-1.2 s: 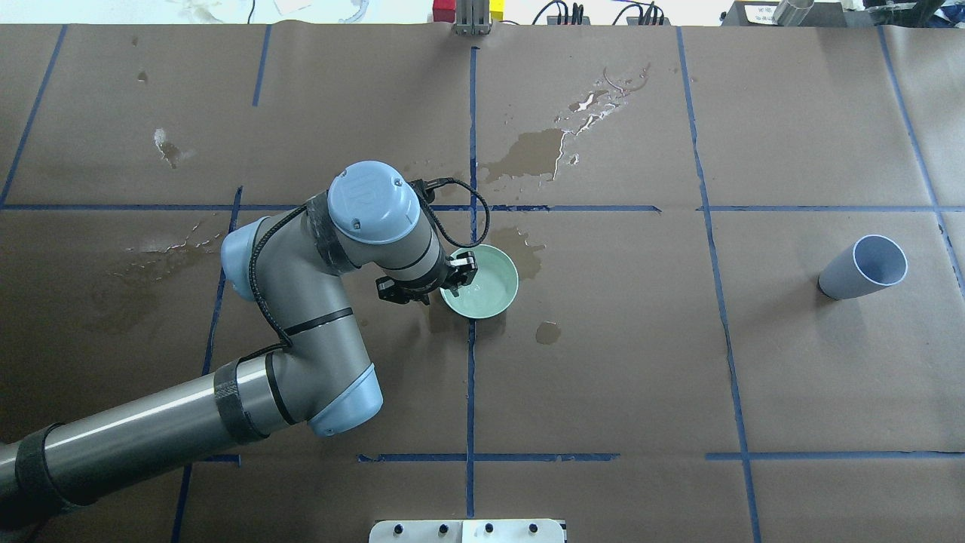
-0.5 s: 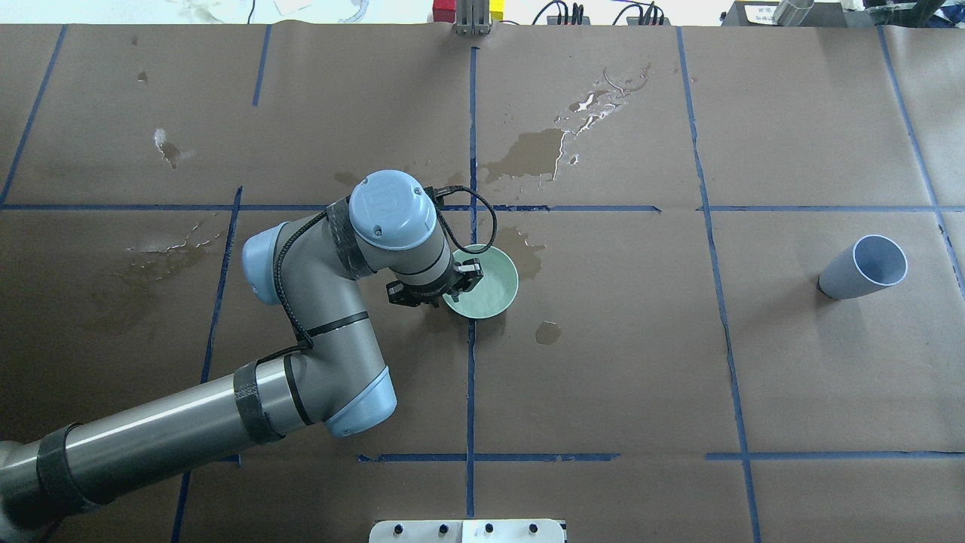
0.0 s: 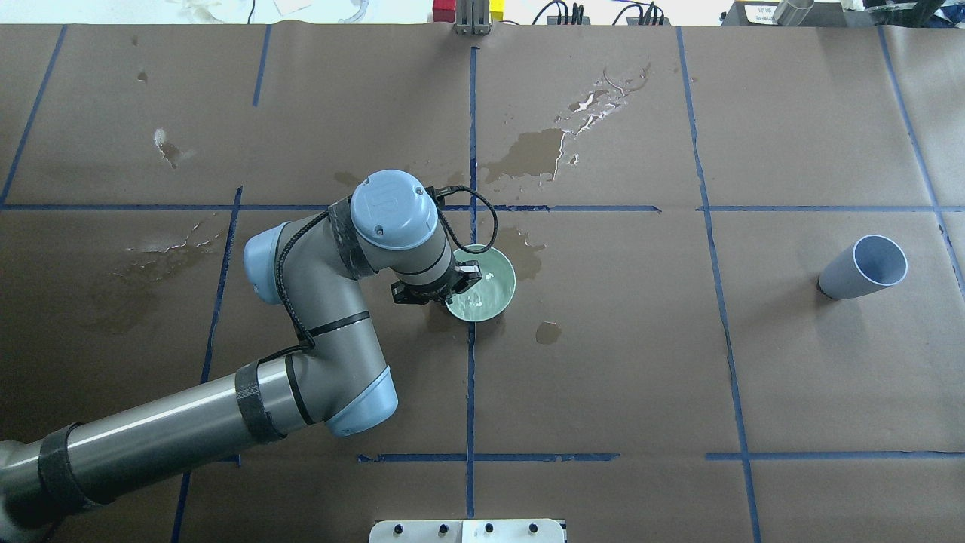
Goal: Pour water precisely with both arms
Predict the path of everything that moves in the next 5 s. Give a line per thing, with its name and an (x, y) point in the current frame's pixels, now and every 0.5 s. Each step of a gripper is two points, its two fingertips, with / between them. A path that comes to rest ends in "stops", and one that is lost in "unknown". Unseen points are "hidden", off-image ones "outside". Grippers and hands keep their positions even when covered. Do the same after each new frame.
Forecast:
pale green bowl: (478, 284) (460, 287) (438, 289) (398, 286) (343, 279) (283, 277) (215, 280) (147, 283) (91, 287) (86, 291) (89, 295)
robot's left gripper: (446, 300)/(447, 300) (436, 299)/(438, 299) (403, 302)/(404, 301) (364, 296)/(365, 296) (311, 288)/(313, 288) (252, 288)/(253, 287) (162, 291)/(163, 291) (89, 287)/(91, 287) (63, 290)/(64, 290) (58, 294)/(60, 294) (51, 295)/(65, 295)

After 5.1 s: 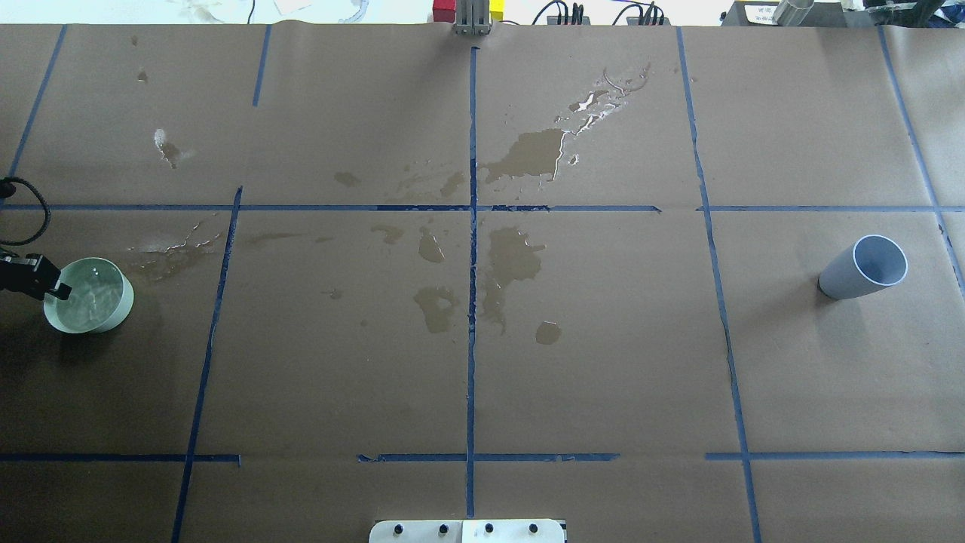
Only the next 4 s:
robot's left gripper: (50, 295)/(66, 294) (17, 266)/(61, 264) outside outside outside outside outside outside outside

